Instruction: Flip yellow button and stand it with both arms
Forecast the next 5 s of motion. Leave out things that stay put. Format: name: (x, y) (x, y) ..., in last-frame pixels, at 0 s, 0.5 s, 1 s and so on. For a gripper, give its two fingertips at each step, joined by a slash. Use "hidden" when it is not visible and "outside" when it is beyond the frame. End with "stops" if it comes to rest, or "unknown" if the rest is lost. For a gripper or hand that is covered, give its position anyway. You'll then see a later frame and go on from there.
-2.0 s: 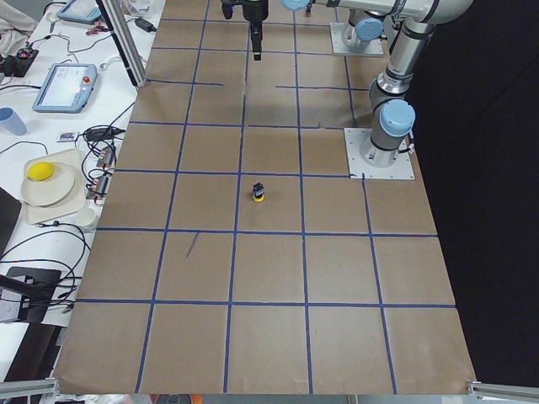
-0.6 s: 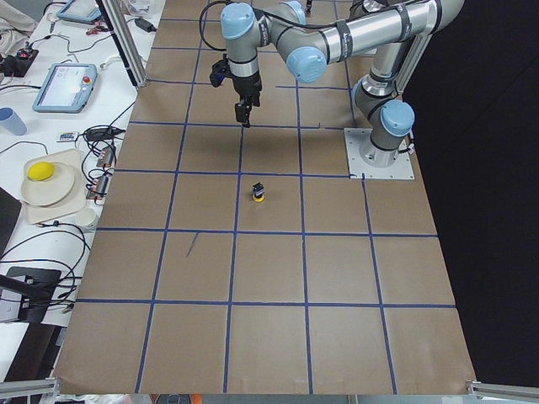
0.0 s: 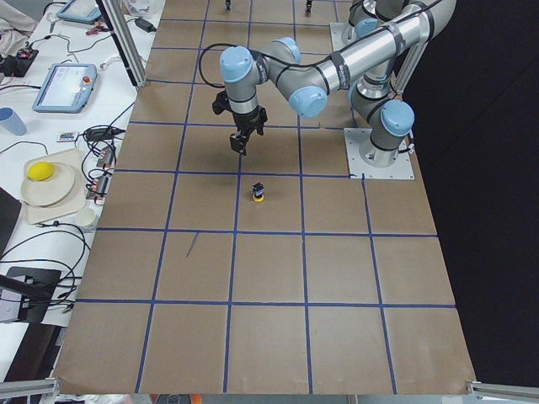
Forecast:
yellow button with black body: (259, 192) (259, 192) (259, 192) (259, 192) (258, 192) (257, 191) (255, 191) (256, 169) (259, 111) (262, 58) hidden
robot's left gripper: (245, 155)/(260, 137) (238, 176)/(260, 163) (242, 187)/(265, 177) (249, 193)/(270, 182) (250, 195)/(269, 184) (250, 196)/(268, 186) (253, 195)/(263, 190) (247, 182)/(257, 178) (249, 128)/(257, 120) (259, 61)/(262, 49) outside

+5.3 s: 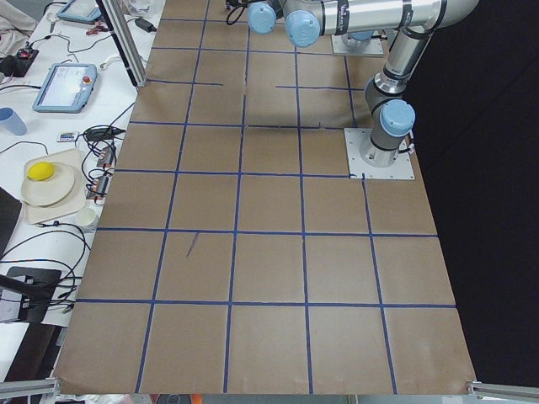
robot's left gripper: outside outside outside outside outside outside outside outside (254, 31)/(254, 4) (253, 53)/(254, 30) (250, 60)/(252, 41)

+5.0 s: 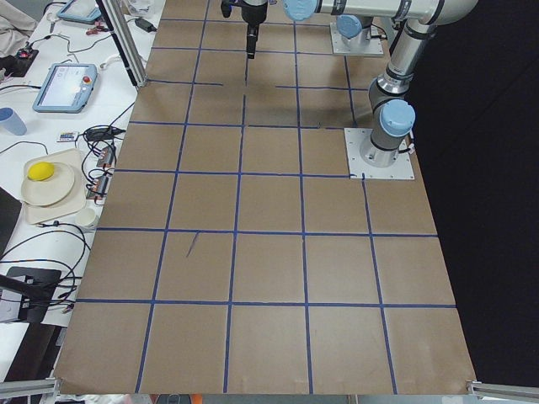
robot's left gripper: (250, 60)/(252, 41) (255, 63)/(258, 47) (257, 69)/(259, 53) stops
robot's right gripper: outside outside (267, 2)/(262, 0) (265, 5)/(259, 3) (265, 6)/(259, 4) (268, 6)/(257, 3) (269, 3)/outside outside outside outside outside

